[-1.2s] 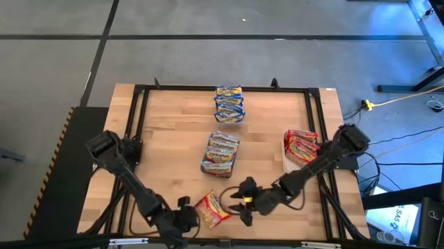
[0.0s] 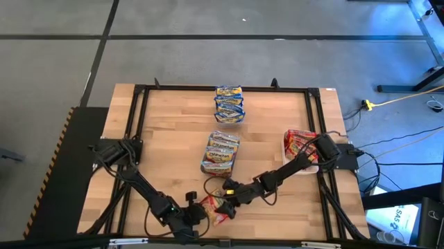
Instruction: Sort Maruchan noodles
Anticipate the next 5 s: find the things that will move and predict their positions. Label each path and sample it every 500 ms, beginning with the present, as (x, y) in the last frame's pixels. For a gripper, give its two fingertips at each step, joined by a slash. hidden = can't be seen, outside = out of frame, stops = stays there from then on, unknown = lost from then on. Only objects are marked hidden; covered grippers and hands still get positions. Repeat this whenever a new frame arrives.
red Maruchan noodle packet: (215, 208) (221, 206) (227, 207) (260, 188) (297, 161) (302, 158) (301, 161) stops
robot's left gripper: (207, 213)/(207, 214) (211, 213)/(211, 213) (205, 224)/(205, 225) (206, 225)/(206, 226) (207, 224)/(207, 225) (208, 224)/(208, 225) (208, 223)/(208, 224) (210, 223)/(210, 223) (214, 209)/(214, 209) (201, 162)/(201, 162) (185, 138)/(185, 138)
robot's right gripper: (215, 211)/(219, 202) (213, 213)/(215, 204) (221, 214)/(221, 211) (262, 190)/(262, 186) (295, 161)/(296, 157) (299, 165)/(300, 162) (297, 168)/(299, 160) (299, 168)/(302, 158) (284, 168)/(284, 168) (283, 162)/(283, 162) (280, 151)/(280, 151)

